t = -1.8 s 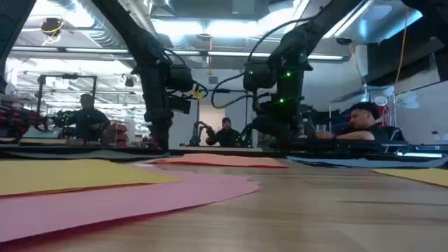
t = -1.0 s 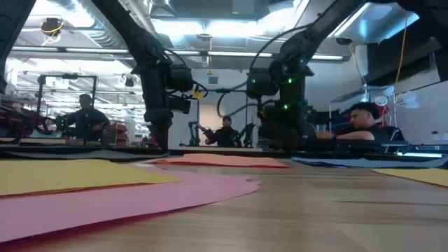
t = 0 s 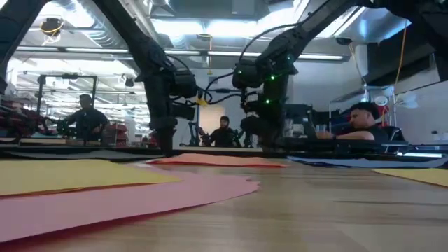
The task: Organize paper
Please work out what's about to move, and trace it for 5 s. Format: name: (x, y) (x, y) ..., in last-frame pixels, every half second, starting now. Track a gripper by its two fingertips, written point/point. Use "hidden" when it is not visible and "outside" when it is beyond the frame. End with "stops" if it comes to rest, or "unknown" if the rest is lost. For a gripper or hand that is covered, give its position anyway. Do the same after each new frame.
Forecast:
yellow paper sheet: (66, 174) (66, 174) (66, 174) (66, 174) (66, 174) (66, 174) (64, 175) (65, 174) (94, 170) (271, 120) (412, 119)
left gripper: (169, 157)/(167, 155) (176, 116)/(174, 113) (155, 88)/(162, 84) (72, 71)/(87, 42) (46, 104)/(68, 74) (22, 102)/(24, 93) (8, 102)/(0, 104) outside outside outside (135, 61)/(141, 51)
right gripper: (266, 153)/(269, 151) (267, 101)/(270, 99) (300, 83)/(303, 81) (335, 103)/(340, 104) (274, 87)/(283, 94) (203, 105)/(215, 117) (138, 141)/(152, 152) (104, 181)/(117, 186) (156, 164)/(165, 168) outside outside

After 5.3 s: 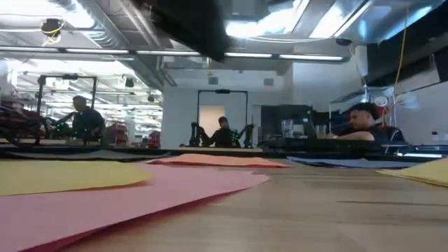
yellow paper sheet: (430, 172) (423, 174) (423, 174) (422, 175) (414, 174) (404, 175) (404, 175) (405, 174) (407, 173) (417, 172) (426, 172)
left gripper: (220, 62)/(227, 46) (367, 77)/(382, 46) (404, 120)/(412, 94) (441, 163)/(442, 141) (447, 181)/(447, 162) (447, 160)/(447, 142) (447, 157)/(447, 140) (447, 160)/(447, 145) (447, 164)/(447, 150) stops

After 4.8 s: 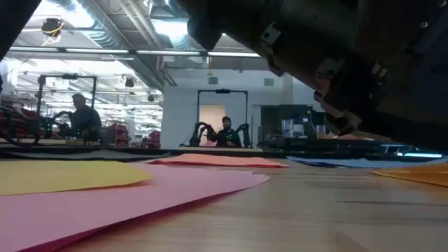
yellow paper sheet: (62, 176) (62, 176) (62, 176) (62, 176) (58, 175) (56, 175) (56, 175) (53, 173) (96, 147) (253, 86) (414, 166)
pink paper stack: (104, 196) (104, 196) (104, 196) (104, 196) (99, 195) (97, 195) (95, 194) (90, 193) (98, 197) (109, 198) (109, 198)
left gripper: (447, 165)/(447, 150) (447, 165)/(447, 145) (442, 68)/(447, 48) (186, 52)/(184, 36) outside outside outside outside outside outside (170, 91)/(177, 80)
right gripper: outside outside outside (336, 100)/(354, 98) (209, 150)/(228, 150) (131, 173)/(152, 174) (104, 172)/(128, 173) (103, 181)/(115, 181) (171, 143)/(180, 145) (350, 0)/(361, 0) outside

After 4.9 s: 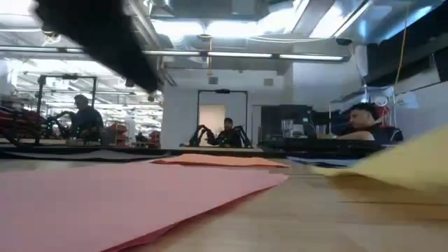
yellow paper sheet: (413, 165) (419, 171) (423, 176) (421, 175) stops
pink paper stack: (109, 198) (109, 198) (109, 198) (109, 198) (109, 198) (109, 198) (109, 198) (109, 198) (109, 198) (109, 198) (82, 191)
left gripper: (153, 93)/(160, 84) (235, 83)/(245, 66) (300, 73)/(312, 50) (300, 68)/(313, 43) (301, 63)/(313, 35) (295, 65)/(307, 36) (257, 79)/(265, 60) (183, 59)/(188, 52) (142, 78)/(146, 71) (100, 98)/(104, 91) (54, 124)/(68, 118)
right gripper: outside outside outside outside outside outside outside (399, 193)/(412, 191) (342, 175)/(356, 174) (286, 157)/(300, 157) (224, 165)/(234, 167)

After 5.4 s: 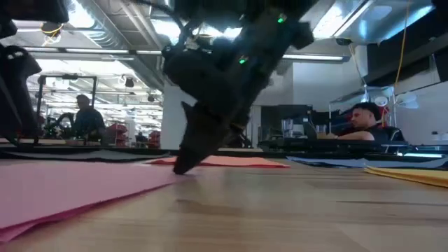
pink paper stack: (59, 186) (56, 183) (40, 176) (25, 169) stops
left gripper: (18, 146)/(38, 140) (96, 160)/(106, 149) (48, 115)/(56, 104) (0, 70)/(6, 59) (16, 69)/(17, 24) (47, 54)/(52, 13) (82, 36)/(92, 7) (111, 31)/(120, 14) (128, 48)/(130, 41) (126, 61)/(125, 55) (120, 74)/(116, 66)
right gripper: (175, 172)/(181, 174) (176, 105)/(182, 109) (257, 73)/(264, 76) (337, 41)/(346, 44) (331, 33)/(338, 37) (350, 27)/(356, 30) (376, 21)/(381, 24) (378, 26)/(382, 26) (344, 49)/(345, 38) (341, 52)/(344, 40) (346, 50)/(353, 40)

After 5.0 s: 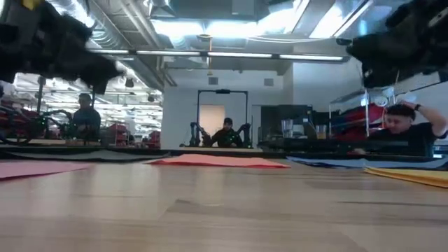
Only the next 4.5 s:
left gripper: (120, 74)/(116, 66) (125, 95)/(118, 86) (126, 84)/(118, 75) (125, 83)/(116, 74) (124, 90)/(115, 80) (122, 94)/(114, 84) stops
right gripper: (346, 50)/(353, 40) (346, 90)/(352, 83) (350, 73)/(356, 66) (352, 65)/(358, 56) stops

